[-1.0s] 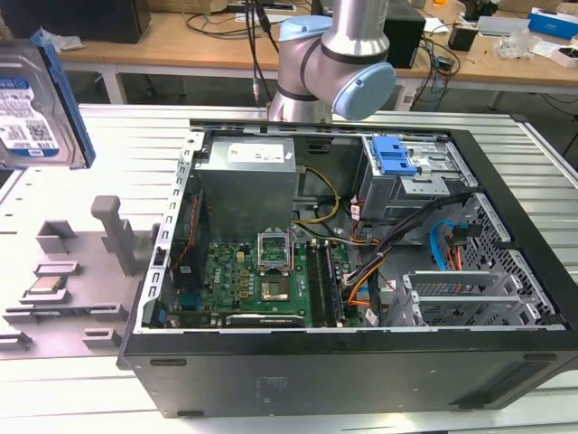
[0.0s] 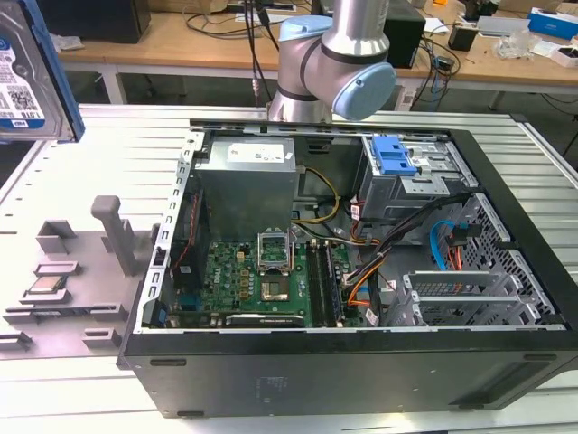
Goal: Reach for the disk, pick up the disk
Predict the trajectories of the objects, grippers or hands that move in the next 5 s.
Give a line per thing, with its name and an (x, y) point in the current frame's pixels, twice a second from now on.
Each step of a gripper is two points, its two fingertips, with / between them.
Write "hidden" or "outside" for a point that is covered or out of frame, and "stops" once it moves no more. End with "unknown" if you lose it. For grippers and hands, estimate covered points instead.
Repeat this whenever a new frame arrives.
hard disk in blue caddy: (6, 72) (7, 71) (12, 71) (29, 71) (43, 71) (58, 71) (72, 71) (86, 71) (110, 72) (132, 72) (164, 73)
gripper: outside outside outside outside (12, 55)/outside (28, 54)/(16, 67) (45, 54)/(35, 66) (59, 54)/(49, 66) (84, 54)/(76, 66) (108, 54)/(101, 66) (149, 54)/(144, 66)

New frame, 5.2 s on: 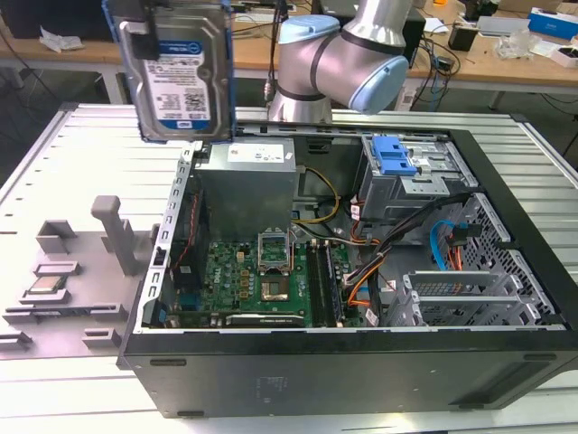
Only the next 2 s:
hard disk in blue caddy: (177, 73) (218, 73) (257, 74) (292, 75) (320, 76)
gripper: (157, 54)/(152, 66) (194, 54)/(191, 66) (233, 54)/(232, 66) (268, 54)/(269, 66) (297, 54)/(299, 66)

